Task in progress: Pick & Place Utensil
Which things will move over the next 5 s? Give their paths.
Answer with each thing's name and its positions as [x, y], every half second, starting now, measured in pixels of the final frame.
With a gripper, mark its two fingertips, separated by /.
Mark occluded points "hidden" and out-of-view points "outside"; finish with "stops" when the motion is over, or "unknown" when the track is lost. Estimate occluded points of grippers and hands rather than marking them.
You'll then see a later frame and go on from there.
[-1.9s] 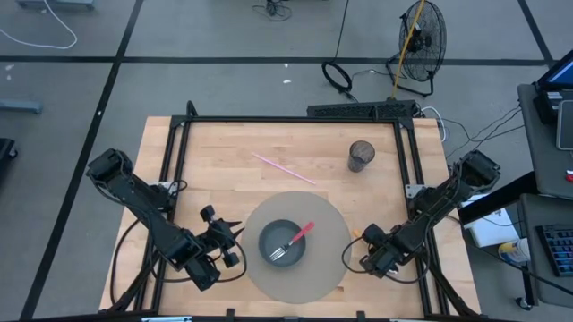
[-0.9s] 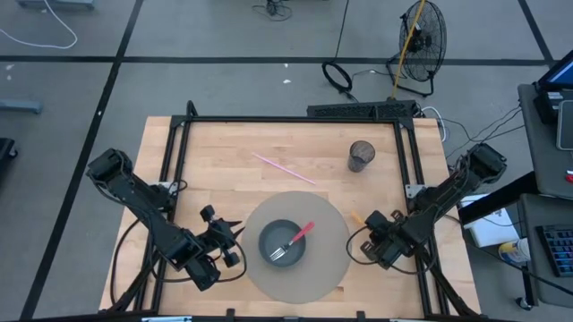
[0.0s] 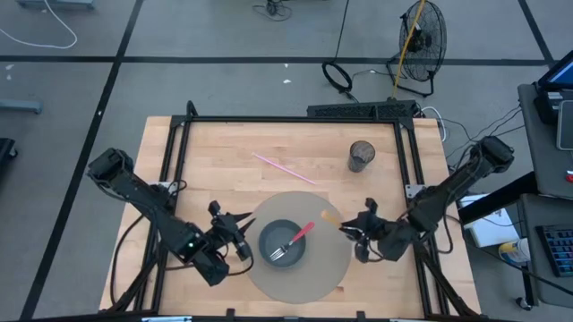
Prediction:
orange-handled spoon: [337, 225] [326, 228] [320, 230] [314, 232] [305, 235] [301, 232] [300, 230] [297, 229] stops
robot's left gripper: [253, 213]/[256, 218] [261, 210]/[264, 215] [285, 222]/[286, 232] [294, 214]/[292, 230] [299, 216]/[297, 232] [299, 219]/[295, 235] [299, 219]/[295, 235] [299, 219]/[295, 234] [298, 224]/[297, 230] stops
robot's right gripper: [339, 227]/[339, 225] [326, 228]/[326, 226] [324, 227]/[324, 225] [313, 233]/[313, 230] [303, 234]/[303, 232] [301, 233]/[300, 230] [300, 230]/[299, 228] [297, 230]/[296, 228] stops

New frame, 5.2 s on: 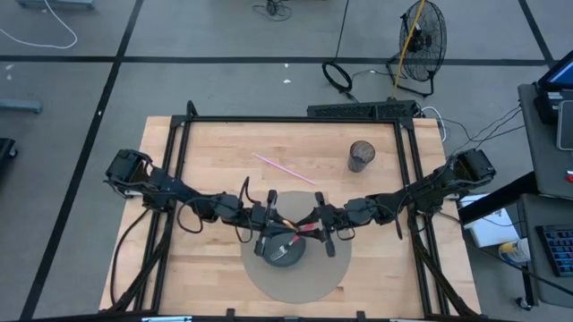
orange-handled spoon: [294, 230] [291, 233] [286, 233] [282, 235] [278, 237] [281, 233] [285, 232] [286, 235] stops
robot's left gripper: [297, 228]/[297, 230] [296, 231]/[296, 233] [289, 232]/[289, 234] [285, 230]/[285, 232] [283, 233]/[283, 235] [279, 228]/[279, 232] [279, 225]/[279, 226] [279, 217]/[279, 217] [272, 211]/[273, 213] [259, 213]/[259, 215] [256, 208]/[256, 211]
robot's right gripper: [296, 232]/[295, 224] [303, 234]/[301, 225] [318, 234]/[317, 226] [329, 232]/[328, 223] [331, 233]/[331, 225] [331, 232]/[331, 223] [331, 232]/[331, 223] [334, 222]/[335, 214] [341, 185]/[345, 178] [353, 164]/[357, 158] [352, 157]/[358, 148]

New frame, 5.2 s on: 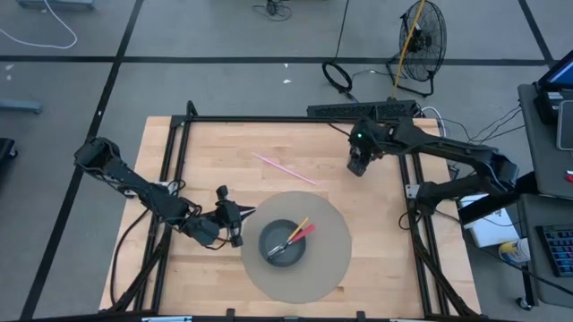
dark translucent cup: [361, 156] [361, 156] [361, 156] [361, 156] [362, 156] [368, 156] [361, 165] [346, 179] [331, 196] [322, 219] [325, 230]
robot's right gripper: [353, 158]/[360, 149] [353, 159]/[360, 151] [357, 164]/[361, 157] [359, 161]/[359, 160] [360, 161]/[360, 161] [367, 162]/[368, 162] [363, 169]/[363, 168] [347, 187]/[348, 186] [335, 206]/[335, 206] [329, 232]/[329, 231] [327, 244]/[327, 243]

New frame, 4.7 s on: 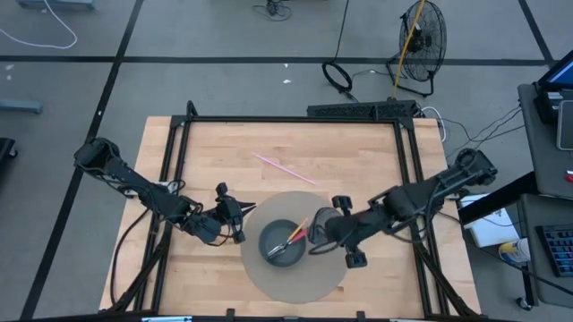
dark translucent cup: [323, 226] [326, 233] [329, 237] [327, 238] stops
robot's left gripper: [256, 204]/[257, 206] [256, 206]/[257, 208] [256, 206]/[257, 208] [256, 206]/[257, 208] [256, 207]/[257, 208] [256, 207]/[257, 209] [256, 207]/[257, 209] [256, 207]/[257, 209] [256, 209]/[257, 211] [252, 205]/[253, 207] [238, 187]/[239, 189]
robot's right gripper: [328, 239]/[328, 238] [327, 245]/[327, 245] [329, 250]/[329, 249] [326, 251]/[326, 251] [326, 252]/[326, 251] [327, 252]/[327, 251] [327, 258]/[326, 252] [326, 258]/[325, 251] [324, 240]/[322, 231] [303, 178]/[303, 170] [298, 155]/[299, 148]

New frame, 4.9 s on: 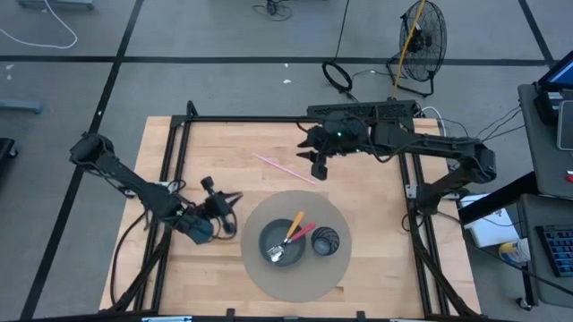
pink straw: [284, 168] [284, 168] [284, 168] [284, 168] [284, 168] [284, 168] [284, 168] [284, 168] [287, 168] [294, 169] [302, 170]
robot's left gripper: [243, 194]/[244, 195] [233, 179]/[234, 181] stops
robot's right gripper: [296, 155]/[298, 148] [297, 150]/[299, 144] [307, 155]/[308, 149] [310, 172]/[312, 162] [309, 178]/[311, 168] [309, 182]/[312, 172] [311, 184]/[314, 175] [315, 184]/[318, 177] [313, 180]/[315, 176] [316, 178]/[316, 178] [331, 179]/[331, 179]

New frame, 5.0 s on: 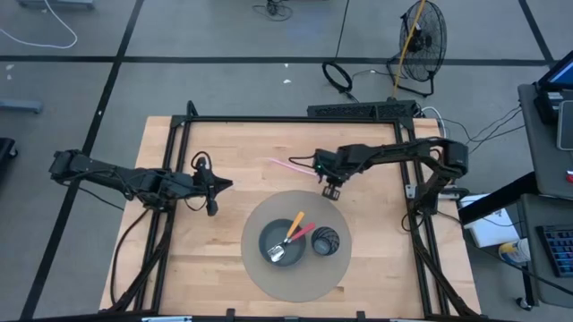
pink straw: [302, 170] [322, 178] [341, 186] [335, 185] [336, 191] stops
robot's right gripper: [331, 179]/[331, 179] [358, 183]/[358, 183] [380, 206]/[380, 206] [367, 204]/[368, 202] [349, 194]/[352, 187] [322, 178]/[324, 171] [309, 177]/[312, 168] [309, 180]/[311, 172] [311, 178]/[313, 170] [312, 180]/[314, 174] [319, 182]/[321, 177]

